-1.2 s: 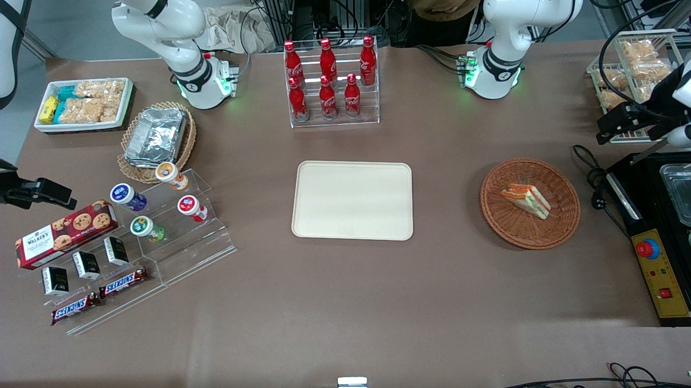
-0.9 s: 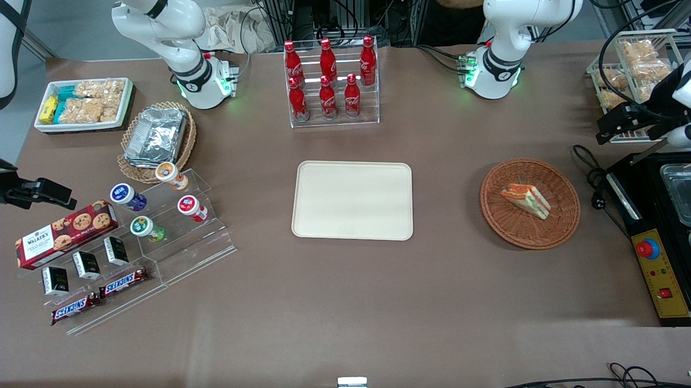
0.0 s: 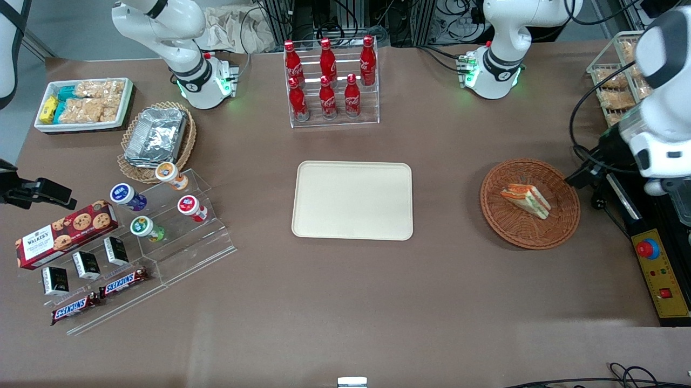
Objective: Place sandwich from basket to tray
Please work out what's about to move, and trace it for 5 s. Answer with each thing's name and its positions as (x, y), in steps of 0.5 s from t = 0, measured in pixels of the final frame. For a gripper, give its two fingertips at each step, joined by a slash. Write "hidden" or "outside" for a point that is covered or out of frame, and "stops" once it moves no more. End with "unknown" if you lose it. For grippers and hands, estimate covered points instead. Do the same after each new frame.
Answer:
wrapped triangular sandwich: (527, 200) (527, 200) (527, 200) (527, 200) (527, 200) (538, 194) (562, 178) (509, 181) (431, 193) (407, 205) (400, 212)
gripper: (570, 183)/(593, 157) (541, 191)/(556, 166) (531, 200)/(541, 176) (526, 208)/(534, 185) (524, 204)/(528, 193) (534, 195)/(538, 189) (570, 173)/(576, 168) (504, 164)/(512, 161) (420, 176)/(427, 175) (401, 189)/(408, 189) (395, 195)/(401, 195)

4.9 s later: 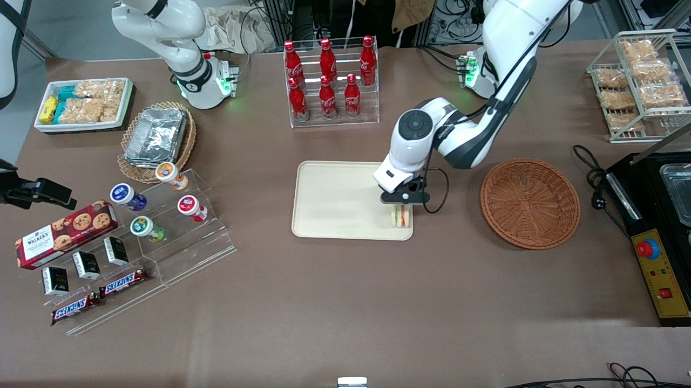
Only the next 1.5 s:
gripper: (395, 194)/(402, 194) (390, 197)/(398, 197) (380, 197)/(407, 198) (384, 201)/(416, 197)

